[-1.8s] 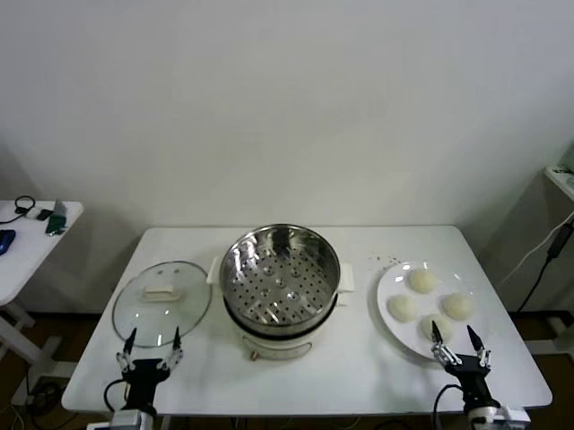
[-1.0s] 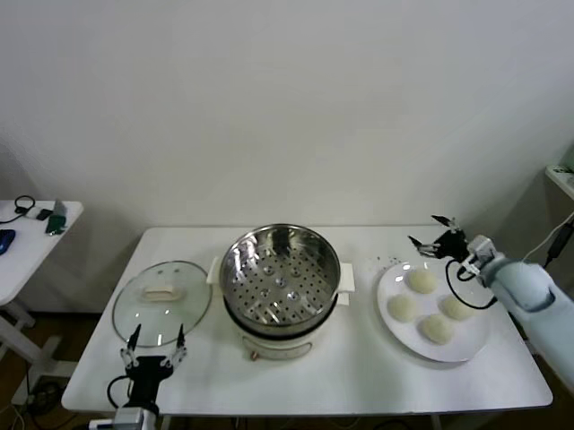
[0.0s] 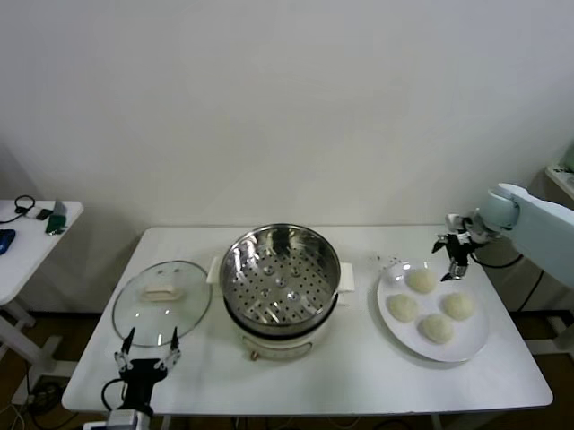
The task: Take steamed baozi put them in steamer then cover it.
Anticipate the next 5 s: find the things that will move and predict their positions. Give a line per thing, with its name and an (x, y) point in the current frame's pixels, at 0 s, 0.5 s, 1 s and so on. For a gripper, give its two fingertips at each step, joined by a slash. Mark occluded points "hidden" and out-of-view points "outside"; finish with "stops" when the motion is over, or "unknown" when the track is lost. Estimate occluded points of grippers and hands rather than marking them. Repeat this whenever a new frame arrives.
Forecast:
white baozi: (421, 280) (419, 280) (418, 279) (415, 277) (406, 238) (330, 219) (301, 243) (285, 254) (280, 255) stops
robot's right gripper: (433, 257)/(441, 285) (423, 265)/(431, 292) (420, 267)/(428, 293) (419, 267)/(425, 287) (389, 220)/(401, 240) (308, 223)/(331, 237) (282, 250)/(307, 256) (274, 255)/(298, 259) (271, 246)/(303, 254) (330, 208)/(355, 234) (397, 252)/(409, 284)

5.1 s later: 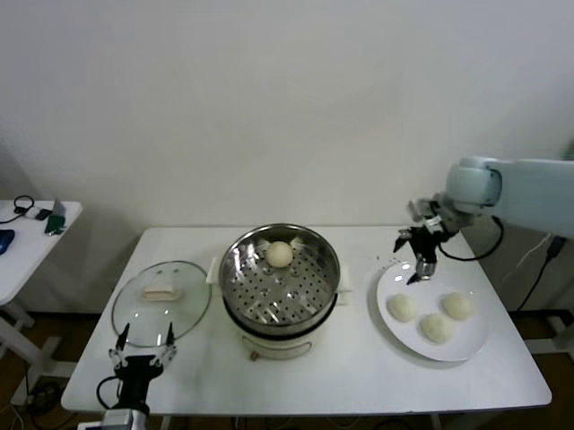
white baozi: (402, 307) (402, 307) (402, 307) (402, 307) (366, 279) (331, 252) (291, 240) (261, 265) (251, 275) stops
robot's right gripper: (399, 260)/(411, 292) (410, 284)/(419, 316) (405, 289)/(412, 320) (403, 295)/(409, 321) (404, 283)/(408, 303) (366, 216)/(371, 237) (287, 236)/(294, 259) (260, 258)/(267, 279) (252, 266)/(259, 286) (261, 248)/(272, 280) (364, 243)/(377, 276)

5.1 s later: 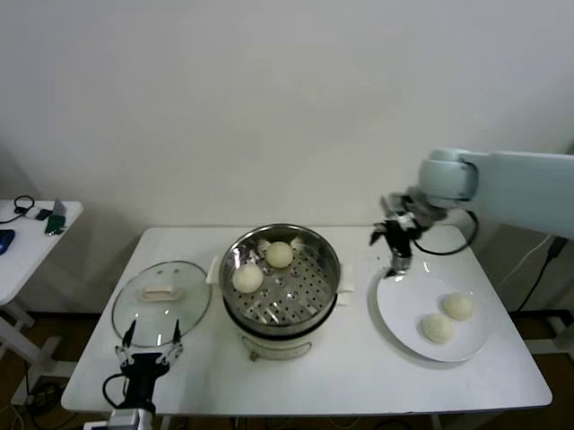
white baozi: (437, 328) (437, 328) (437, 328) (437, 327) (434, 317) (421, 277) (371, 236) (328, 237) (305, 266) (282, 296) (272, 307)
robot's right gripper: (385, 253)/(397, 286) (431, 297)/(443, 331) (438, 309)/(450, 342) (437, 315)/(447, 347) (436, 312)/(445, 342) (421, 278)/(436, 305) (359, 211)/(383, 233) (289, 250)/(321, 263) (266, 293)/(297, 300) (261, 308)/(292, 313) (264, 293)/(300, 301)

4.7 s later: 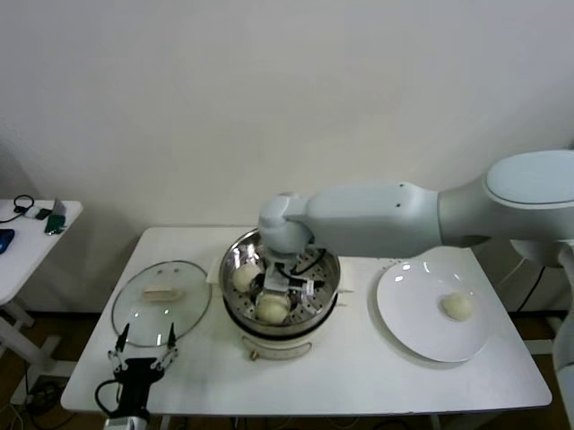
white baozi: (457, 306) (457, 306) (457, 306) (457, 306) (457, 306) (456, 306) (454, 305) (453, 294) (417, 251) (354, 226) (312, 254)
robot's right gripper: (258, 305)/(294, 312) (287, 270)/(322, 281) (399, 231)/(425, 259) (460, 275)/(478, 307) (470, 292)/(484, 324) (460, 290)/(472, 320) (454, 289)/(466, 319) (455, 291)/(464, 313) (426, 233)/(436, 256) (347, 207)/(357, 233) (310, 248)/(321, 275)

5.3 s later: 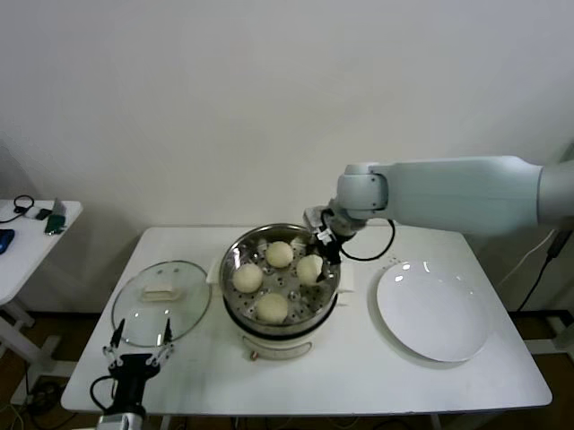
robot's left gripper: (124, 322)/(167, 321) (124, 322)/(167, 321) (126, 322)/(169, 320) (131, 316)/(174, 315) (133, 305)/(175, 306) (128, 292)/(171, 296) (109, 284)/(150, 295) (132, 290)/(150, 308) (144, 288)/(154, 307) (148, 275)/(156, 294) (149, 272)/(155, 291)
robot's right gripper: (310, 258)/(320, 284) (305, 262)/(317, 290) (303, 248)/(313, 281) (313, 174)/(301, 205) (399, 158)/(372, 180) (455, 202)/(422, 214) (475, 289)/(441, 293) (458, 327)/(422, 327) (450, 341)/(414, 340) (447, 349)/(411, 348) (445, 346)/(409, 345)

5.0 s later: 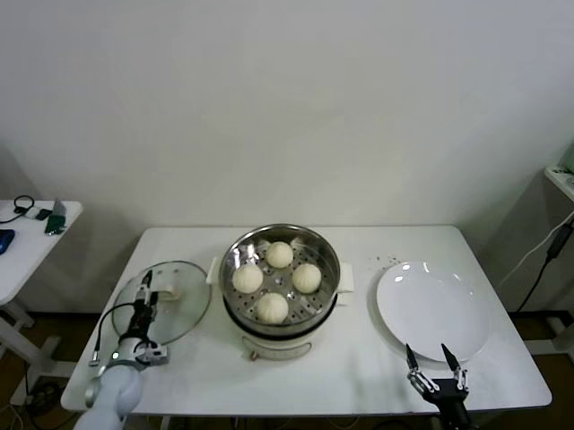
glass lid with white handle: (161, 304) (161, 303) (150, 295) (134, 255) (186, 243) (254, 256) (265, 263) (275, 271) (280, 274) stops
robot's left gripper: (149, 272)/(155, 291) (153, 277)/(156, 284) (145, 274)/(146, 276) (119, 236)/(120, 238) (160, 214)/(162, 216) (234, 225)/(235, 227) (272, 236)/(272, 239) (278, 240)/(278, 243) (276, 244)/(276, 246) stops
robot's right gripper: (445, 346)/(409, 345) (446, 343)/(410, 342) (448, 343)/(412, 341) (451, 344)/(414, 342) (448, 341)/(412, 339) (447, 339)/(412, 337) (448, 341)/(413, 339) (452, 342)/(416, 340) (455, 343)/(419, 341) stops

